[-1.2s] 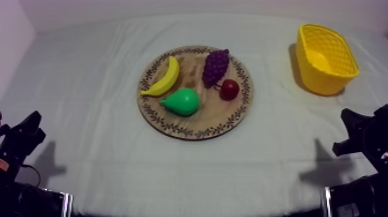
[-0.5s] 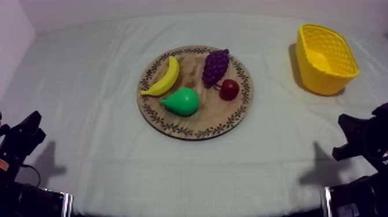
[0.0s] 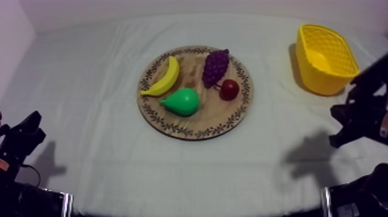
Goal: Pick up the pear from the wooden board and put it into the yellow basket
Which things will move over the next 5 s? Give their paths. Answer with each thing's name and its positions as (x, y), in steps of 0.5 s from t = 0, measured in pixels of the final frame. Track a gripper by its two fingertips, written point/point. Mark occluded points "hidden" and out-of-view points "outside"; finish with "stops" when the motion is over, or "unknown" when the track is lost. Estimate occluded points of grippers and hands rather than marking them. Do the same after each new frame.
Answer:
green toy pear: (182, 102) (182, 102) (182, 102) (182, 102) (182, 102) (182, 102) (182, 102) (183, 90) (185, 70) (187, 50) (228, 21)
right gripper: (331, 142)/(332, 110) (309, 98)/(295, 69) (286, 53)/(257, 27) (254, 69)/(234, 46) (221, 84)/(211, 65) (198, 100)/(195, 81) (188, 111)/(190, 88) (188, 104)/(190, 79) (191, 86)/(193, 61) (195, 69)/(195, 42) (228, 32)/(236, 18)

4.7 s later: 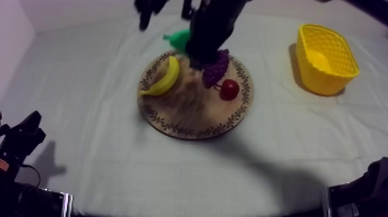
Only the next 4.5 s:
green toy pear: (188, 42) (254, 7) (315, 0) (341, 17) (335, 42) (327, 55) (325, 57) (323, 59) stops
right gripper: (196, 62)/(196, 35) (248, 13)/(263, 6) (305, 3)/(326, 0) (332, 20)/(351, 18) (327, 44)/(346, 42) (325, 50)/(340, 47) (334, 35)/(341, 29) (344, 21)/(342, 11) (344, 73)/(343, 57) (341, 129)/(343, 107)

